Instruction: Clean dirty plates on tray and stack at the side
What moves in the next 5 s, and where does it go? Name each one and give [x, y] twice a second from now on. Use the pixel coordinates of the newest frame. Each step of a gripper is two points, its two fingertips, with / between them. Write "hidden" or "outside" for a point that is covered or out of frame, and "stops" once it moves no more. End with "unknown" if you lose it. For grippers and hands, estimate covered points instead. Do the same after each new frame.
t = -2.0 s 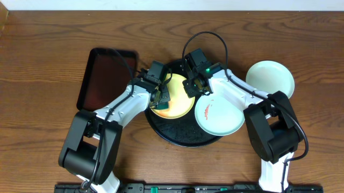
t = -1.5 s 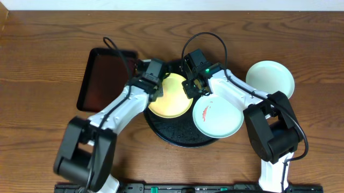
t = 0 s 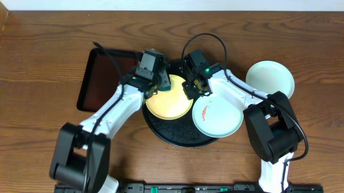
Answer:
yellow plate: [169, 96] [169, 96] [166, 95] [167, 95] [173, 89] [181, 84] [182, 86] [183, 87] [187, 82] [191, 78] [193, 76]
green and yellow sponge: [162, 82] [159, 90] [143, 84] [118, 81] [114, 84] stops
robot's left gripper: [167, 71]/[169, 71] [161, 80]/[162, 80] [128, 58]/[130, 57] [110, 64]/[111, 63] [109, 77]/[124, 69] stops
robot's right gripper: [191, 91]/[191, 91] [191, 91]/[191, 91] [190, 91]/[190, 91] [187, 85]/[187, 85] [190, 77]/[190, 77] [197, 67]/[197, 67] [195, 71]/[195, 71] [196, 72]/[196, 72] [198, 69]/[198, 69] [202, 60]/[202, 60] [200, 59]/[200, 59]

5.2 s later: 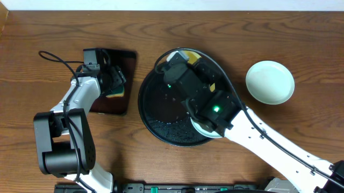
yellow plate: [194, 76] [199, 79] [192, 87] [185, 95] [183, 96] [183, 96] [181, 99] [183, 85] [187, 70] [191, 62] [194, 54]
robot's right gripper: [201, 60]/[201, 60] [208, 61]/[208, 61] [222, 60]/[222, 60] [216, 73]/[234, 74] [198, 95]/[212, 96] [198, 101]/[210, 103] [203, 102]/[203, 102] [202, 83]/[202, 83] [210, 45]/[210, 45] [196, 41]/[196, 41] [208, 38]/[208, 38]

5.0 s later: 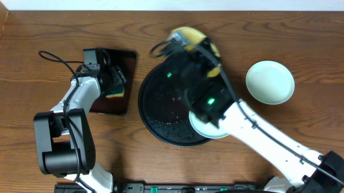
yellow plate: [194, 54] [262, 62] [281, 71] [275, 78] [270, 81] stops
light blue plate: [214, 115] [214, 115] [214, 115] [214, 115] [214, 115] [214, 115] [214, 115] [214, 115] [214, 115] [214, 115] [211, 108]
robot's right gripper: [208, 38]/[208, 38] [293, 62]/[293, 62] [307, 82]/[307, 82] [305, 83]/[305, 83] [289, 84]/[300, 95] [266, 96]/[288, 113] [262, 107]/[285, 126] [238, 117]/[257, 133] [229, 115]/[246, 125] [227, 116]/[243, 124] [233, 121]/[233, 121]

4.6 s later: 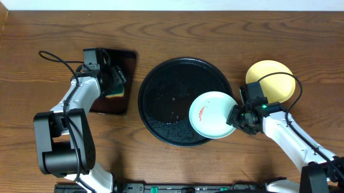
light blue plate: [214, 115] [210, 107] [194, 100] [183, 96] [180, 97] [177, 98] stops
robot's left gripper: [108, 77]/[125, 69] [108, 77]/[125, 69] [108, 77]/[125, 69] [108, 77]/[125, 69] [108, 77]/[125, 69] [108, 77]/[125, 69] [108, 77]/[125, 69] [110, 78]/[126, 69] [110, 69]/[127, 63] [80, 59]/[101, 52] [73, 69]/[92, 60]
robot's right gripper: [229, 120]/[239, 125] [233, 114]/[233, 114] [207, 96]/[207, 96] [206, 98]/[206, 98] [204, 99]/[204, 99] [198, 100]/[198, 100] [197, 100]/[201, 100] stops

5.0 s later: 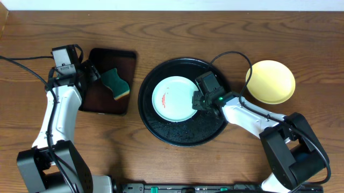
robot's left gripper: [73, 69]/[92, 60] [80, 74]/[99, 67] [96, 72]/[113, 66] [106, 74]/[121, 68] [111, 76]/[125, 70] [108, 81]/[125, 73] [116, 82]/[133, 74] [112, 83]/[128, 76] [112, 81]/[127, 74] [118, 78]/[122, 76] [114, 64]/[115, 64]

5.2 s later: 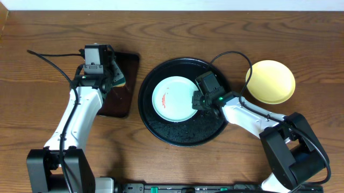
green and yellow sponge: [114, 75] [112, 75] [109, 74] [107, 74] [107, 75] [124, 79] [155, 87] [172, 94] [171, 97] [164, 97] [164, 93]
robot's left gripper: [112, 62]/[114, 61] [113, 74]/[114, 73] [107, 66]/[109, 65] [104, 61]/[106, 61] [104, 62]/[105, 61] [117, 62]/[119, 62] [154, 72]/[156, 72] [181, 88]/[182, 88] [176, 91]/[178, 91] [165, 87]/[166, 87] [158, 78]/[159, 78]

